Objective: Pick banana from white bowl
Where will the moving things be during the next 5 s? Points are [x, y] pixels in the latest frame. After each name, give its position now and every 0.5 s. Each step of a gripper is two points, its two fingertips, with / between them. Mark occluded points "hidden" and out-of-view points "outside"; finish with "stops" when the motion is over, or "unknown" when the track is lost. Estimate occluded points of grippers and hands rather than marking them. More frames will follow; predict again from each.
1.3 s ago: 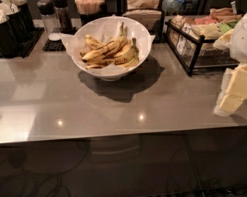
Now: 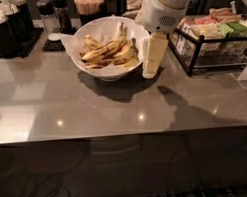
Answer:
yellow banana with dark tip: [105, 48] [105, 48] [105, 48] [105, 48] [105, 48] [105, 49] [104, 49] [104, 49] [102, 48] [100, 44] [100, 33]
brown-speckled banana: [115, 58] [115, 58] [115, 58] [115, 58] [115, 58] [115, 58] [115, 58] [114, 59] [112, 59] [108, 58] [96, 57]
robot gripper with beige fingers: [148, 77]/[149, 43] [144, 74]/[145, 41] [138, 67]/[133, 35] [126, 60]/[118, 28] [115, 60]/[105, 29] [113, 68]/[103, 38] [108, 70]/[100, 45] [104, 68]/[97, 49] [101, 64]/[97, 47] [98, 56]/[96, 41] [98, 45]/[98, 30]

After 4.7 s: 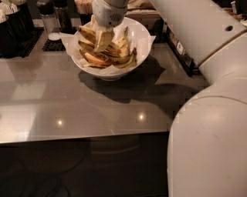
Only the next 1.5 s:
yellow banana with dark tip: [99, 40] [100, 32] [101, 30] [101, 30]
brown-speckled banana: [106, 57] [97, 57] stops
robot gripper with beige fingers: [97, 51]/[97, 37] [98, 44]/[99, 29] stops

